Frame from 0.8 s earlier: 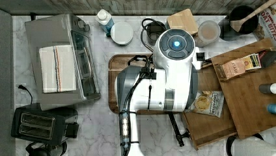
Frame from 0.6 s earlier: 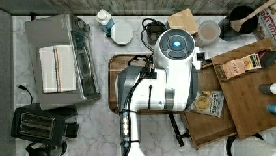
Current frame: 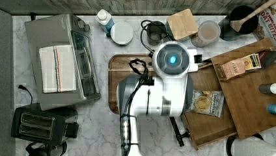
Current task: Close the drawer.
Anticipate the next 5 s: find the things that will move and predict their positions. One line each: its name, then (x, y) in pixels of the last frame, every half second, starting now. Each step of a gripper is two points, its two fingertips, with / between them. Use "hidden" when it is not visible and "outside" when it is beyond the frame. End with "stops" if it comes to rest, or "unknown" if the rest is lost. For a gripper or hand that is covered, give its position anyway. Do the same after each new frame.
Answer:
wooden drawer with black handle: (206, 104) (206, 104) (206, 104) (206, 104) (206, 104) (206, 104) (208, 103) (215, 101) (229, 95) (238, 92) (242, 90)
small bag of chips: (205, 102) (205, 102) (205, 102) (205, 102) (205, 102) (205, 102) (207, 101) (213, 99) hidden hidden hidden
gripper: (165, 66)/(162, 64) (149, 79)/(146, 78) (145, 83)/(141, 84) (150, 92)/(147, 92) (155, 107)/(152, 108) (165, 115)/(161, 116) (170, 113)/(167, 114) (176, 110)/(173, 111) (192, 104)/(189, 105) (204, 101)/(200, 102) (207, 99)/(203, 100)

